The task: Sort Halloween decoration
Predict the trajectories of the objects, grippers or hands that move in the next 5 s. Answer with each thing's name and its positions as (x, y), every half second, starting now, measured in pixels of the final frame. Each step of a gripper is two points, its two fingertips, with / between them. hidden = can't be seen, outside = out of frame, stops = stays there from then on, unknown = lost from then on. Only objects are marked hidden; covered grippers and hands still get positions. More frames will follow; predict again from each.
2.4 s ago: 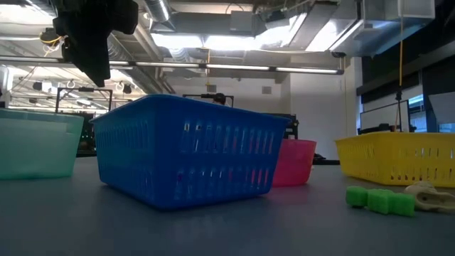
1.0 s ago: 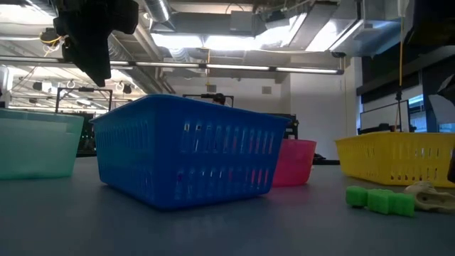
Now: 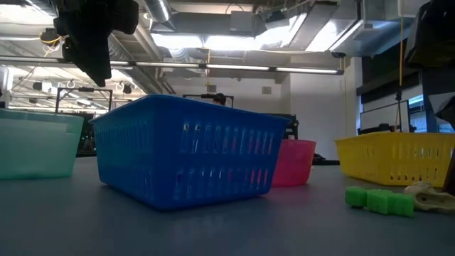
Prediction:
robot's left gripper: (103, 88)/(105, 79) (108, 86)/(111, 76) (109, 85)/(112, 75) (109, 85)/(112, 75) (109, 85)/(112, 75) (114, 85)/(117, 76) (185, 50)/(190, 37) (233, 15)/outside (269, 60)/(275, 49) (246, 102)/(251, 99) (238, 134)/(242, 132)
robot's right gripper: outside outside outside outside (444, 113)/(437, 112) (392, 68)/(390, 68) (404, 110)/(400, 109) (383, 89)/(379, 88) (383, 49)/(379, 49) (385, 35)/(381, 36) (380, 27)/(376, 27)

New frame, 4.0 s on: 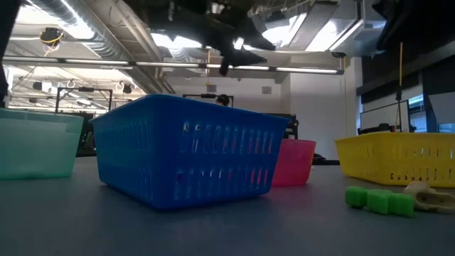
robot's left gripper: (269, 60)/(275, 49) (246, 102)/(251, 99) (238, 134)/(242, 132) (231, 151)/(233, 152) (233, 157)/(234, 159) (229, 162)/(230, 164) (227, 166)/(229, 168) stops
robot's right gripper: (383, 49)/(379, 49) (385, 35)/(381, 36) (380, 27)/(376, 27) (371, 52)/(369, 53) (353, 59)/(350, 61) (349, 70)/(347, 71) stops

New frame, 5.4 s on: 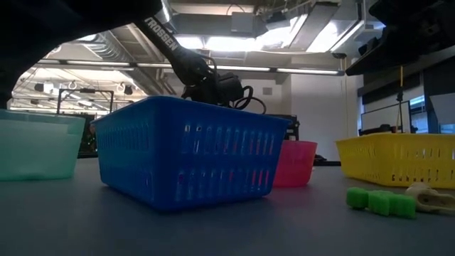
robot's left gripper: (228, 167)/(228, 167) (227, 167)/(227, 167) (227, 166)/(227, 167) (226, 164)/(227, 167) (230, 156)/(232, 159) (237, 155)/(240, 157) (236, 156)/(240, 158) (239, 154)/(244, 154) (228, 159)/(235, 158) (225, 161)/(232, 161) (222, 166)/(227, 167)

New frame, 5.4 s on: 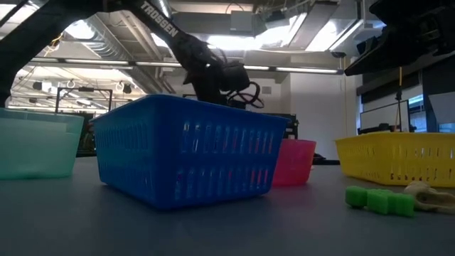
robot's left gripper: (228, 159)/(234, 159) (238, 146)/(245, 145) (231, 158)/(238, 158) (226, 166)/(233, 166) (223, 162)/(230, 161) (225, 149)/(233, 148) (218, 164)/(226, 163) (213, 170)/(221, 170) (214, 170)/(222, 170) (216, 170)/(221, 170) (218, 170)/(220, 170)

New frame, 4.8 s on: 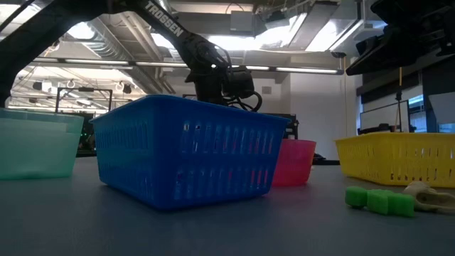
purple toy spider: hidden hidden hidden hidden (235, 95) (208, 91) hidden (213, 176) stops
robot's left gripper: (218, 170)/(221, 170) (219, 170)/(220, 170) (224, 164)/(224, 164) (244, 142)/(244, 142) (247, 101)/(247, 101) (227, 89)/(227, 89) (195, 122)/(195, 122) (198, 126)/(201, 122) (201, 86)/(200, 83) (153, 97)/(150, 95) (168, 95)/(169, 92)
robot's right gripper: (351, 72)/(348, 72) (351, 72)/(348, 72) (351, 72)/(348, 72) (351, 71)/(348, 72) (352, 72)/(348, 73) (357, 71)/(353, 72) (358, 70)/(354, 72) (358, 70)/(354, 72) (352, 44)/(348, 47) (343, 4)/(335, 20) (309, 90)/(315, 93)

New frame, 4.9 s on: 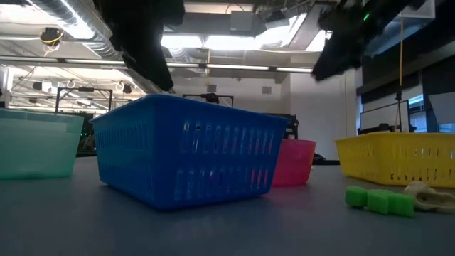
robot's right gripper: (312, 74)/(316, 79) (310, 128)/(318, 129) (313, 150)/(322, 151) (305, 161)/(316, 163) (305, 161)/(316, 162) (311, 166)/(322, 167) (305, 164)/(315, 166) (308, 175)/(319, 176) (314, 176)/(319, 177) (315, 177)/(317, 177) (310, 169)/(311, 169)

